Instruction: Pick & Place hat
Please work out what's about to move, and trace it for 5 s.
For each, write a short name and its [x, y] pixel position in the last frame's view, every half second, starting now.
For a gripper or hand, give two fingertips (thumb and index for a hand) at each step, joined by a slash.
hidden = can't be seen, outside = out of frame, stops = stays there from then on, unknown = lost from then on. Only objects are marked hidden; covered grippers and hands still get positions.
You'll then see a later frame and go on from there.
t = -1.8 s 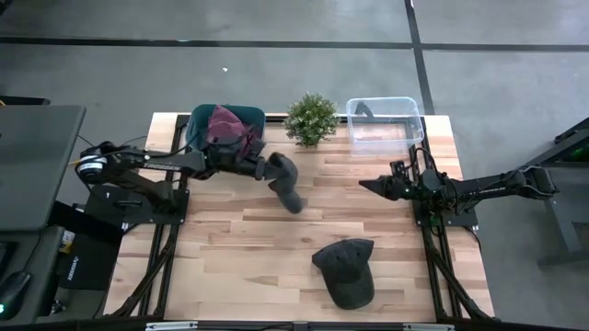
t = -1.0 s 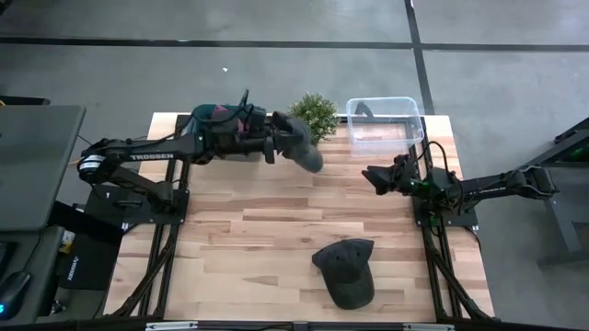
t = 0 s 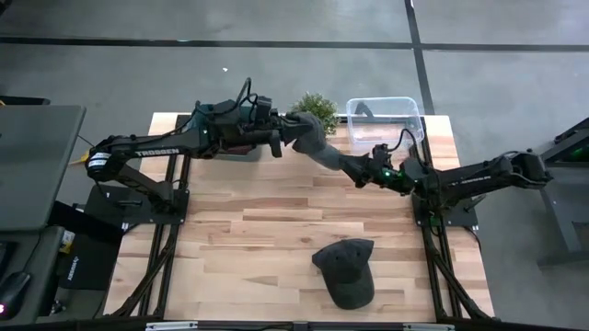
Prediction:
gray baseball cap: [313, 140] [314, 140] [314, 138] [314, 137] [314, 135] [314, 135] [312, 134] [306, 134] [313, 127] [343, 113] [370, 100]
robot's left gripper: [311, 126]/[311, 126] [312, 133]/[312, 133] [312, 141]/[312, 141] [312, 142]/[312, 142] [312, 144]/[312, 144] [307, 131]/[308, 138] [280, 112]/[286, 122] [262, 105]/[270, 113] [251, 101]/[263, 107] [249, 103]/[262, 109] [250, 110]/[263, 117]
robot's right gripper: [339, 157]/[336, 162] [329, 143]/[325, 148] [321, 136]/[318, 140] [319, 139]/[318, 141] [319, 142]/[318, 142] [318, 142]/[318, 142] [318, 143]/[318, 143] [317, 144]/[317, 144] [321, 139]/[321, 139] [357, 119]/[357, 120] [375, 111]/[375, 111]

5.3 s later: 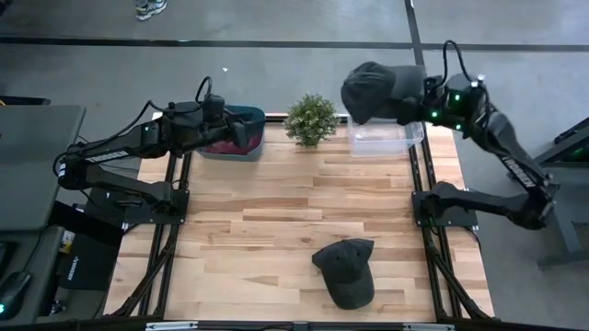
gray baseball cap: [381, 93] [391, 103] [383, 112] [379, 116] [380, 113] [384, 110] [391, 109] [395, 108] [387, 112] [380, 119] [379, 125]
robot's left gripper: [252, 114]/[264, 121] [254, 118]/[265, 124] [254, 122]/[265, 129] [254, 122]/[265, 129] [254, 122]/[265, 129] [254, 123]/[265, 129] [261, 124]/[271, 130] stops
robot's right gripper: [387, 100]/[387, 100] [396, 108]/[397, 107] [378, 115]/[378, 115] [379, 119]/[379, 119] [380, 116]/[380, 116] [388, 109]/[388, 109] [392, 109]/[393, 108] [401, 111]/[401, 111] [401, 113]/[401, 113] [383, 116]/[383, 116] [380, 125]/[380, 126]

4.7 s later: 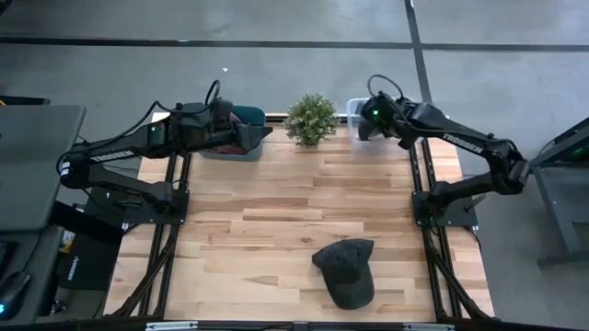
robot's left gripper: [262, 125]/[271, 128] [261, 125]/[271, 128] [262, 126]/[271, 129] [262, 126]/[271, 130] [261, 126]/[271, 130] [240, 130]/[250, 134] [228, 138]/[240, 143] [220, 156]/[228, 159] [215, 171]/[218, 173] [214, 187]/[216, 189] [230, 184]/[231, 184]
robot's right gripper: [380, 123]/[380, 124] [381, 125]/[381, 125] [374, 119]/[381, 124] [376, 121]/[383, 125] [382, 125]/[382, 125] [381, 145]/[381, 145] [366, 199]/[366, 199] [374, 249]/[374, 249] [379, 275]/[379, 275] [366, 274]/[366, 274] [368, 278]/[368, 278]

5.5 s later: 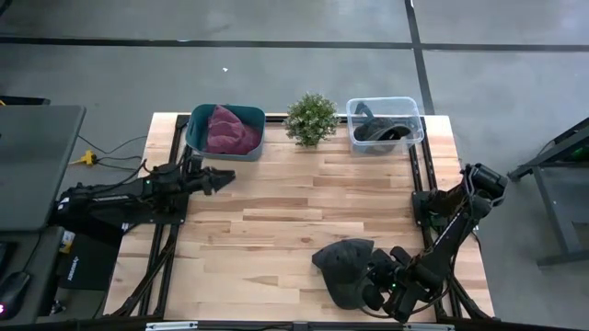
robot's left gripper: [233, 170]/[235, 174] [236, 177]/[237, 185] stops
robot's right gripper: [369, 276]/[369, 276] [366, 272]/[366, 272] [365, 269]/[365, 269] [364, 269]/[364, 269] [360, 283]/[362, 280] [353, 288]/[363, 275] [348, 265]/[360, 256] [346, 263]/[360, 255] [337, 263]/[351, 255] [332, 266]/[347, 258] [338, 261]/[346, 258]

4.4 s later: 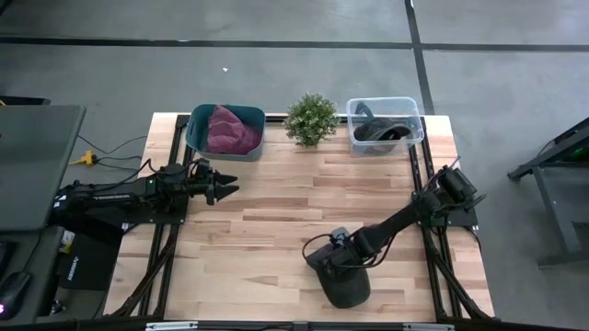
black baseball cap: [341, 274] [339, 271] [338, 268] [337, 266] [341, 247] [345, 221] [356, 185] [377, 145] [387, 120] [385, 113] [383, 112]
robot's right gripper: [332, 266]/[347, 259] [337, 263]/[346, 258] [338, 259]/[339, 258] [335, 252]/[335, 252] [341, 237]/[341, 237] [348, 209]/[348, 209] [360, 177]/[360, 177] [380, 139]/[381, 139] [399, 105]/[399, 105] [384, 100]/[384, 100] [387, 99]/[387, 99]

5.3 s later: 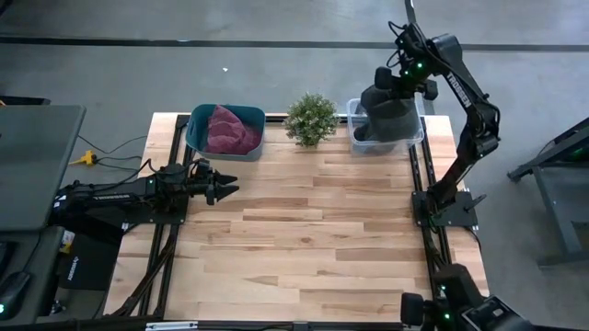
black baseball cap: [389, 112] [383, 119] [381, 120] stops
human hand: outside outside [410, 325]/[433, 321] [402, 316]/[427, 310] [402, 315]/[429, 308] [400, 318]/[431, 311] outside outside outside outside outside
robot's right gripper: [391, 100]/[391, 100] [385, 107]/[385, 107] [381, 112]/[381, 112] [378, 117]/[378, 117] [383, 116]/[383, 116] [375, 117]/[384, 116] [383, 107]/[393, 104] [388, 111]/[393, 100] [391, 140]/[394, 129] [391, 136]/[394, 125] [390, 130]/[392, 126]

